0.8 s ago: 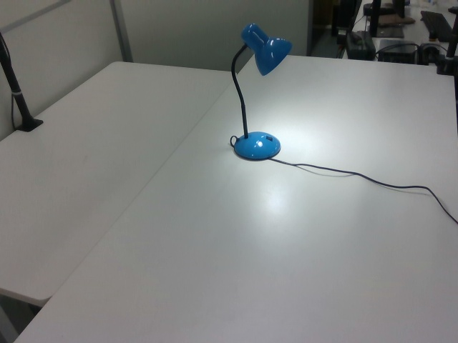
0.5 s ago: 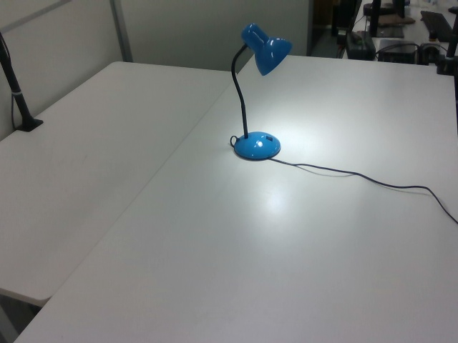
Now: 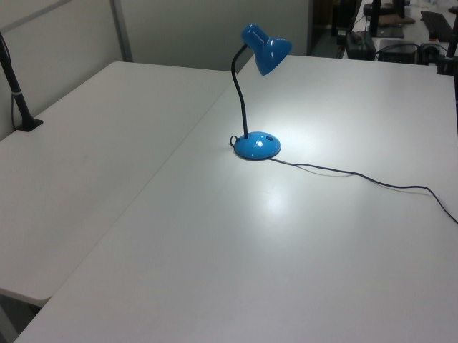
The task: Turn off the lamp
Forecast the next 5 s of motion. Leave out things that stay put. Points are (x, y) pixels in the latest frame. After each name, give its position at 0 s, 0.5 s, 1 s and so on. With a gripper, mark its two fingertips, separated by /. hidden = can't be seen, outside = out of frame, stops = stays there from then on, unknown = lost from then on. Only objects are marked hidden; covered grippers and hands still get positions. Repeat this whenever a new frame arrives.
gripper: (346, 32)/(341, 44) (346, 32)/(346, 44) (357, 36)/(369, 46) (352, 73)/(355, 78) (326, 110)/(326, 110) (294, 135)/(294, 135) (277, 136)/(277, 136) (269, 137)/(269, 137) stops

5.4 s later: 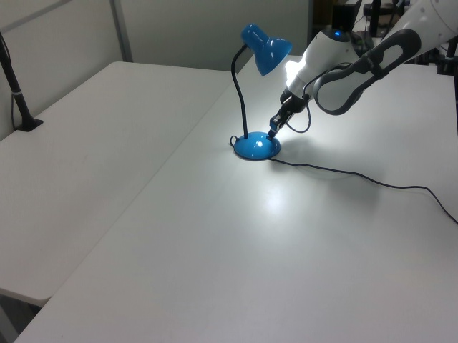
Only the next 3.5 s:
gripper: (271, 136)/(271, 136) (271, 136)/(271, 136) (271, 136)/(271, 136) (271, 137)/(271, 137) (272, 140)/(272, 140) (284, 149)/(284, 149) (329, 135)/(327, 139) (347, 82)/(341, 96)

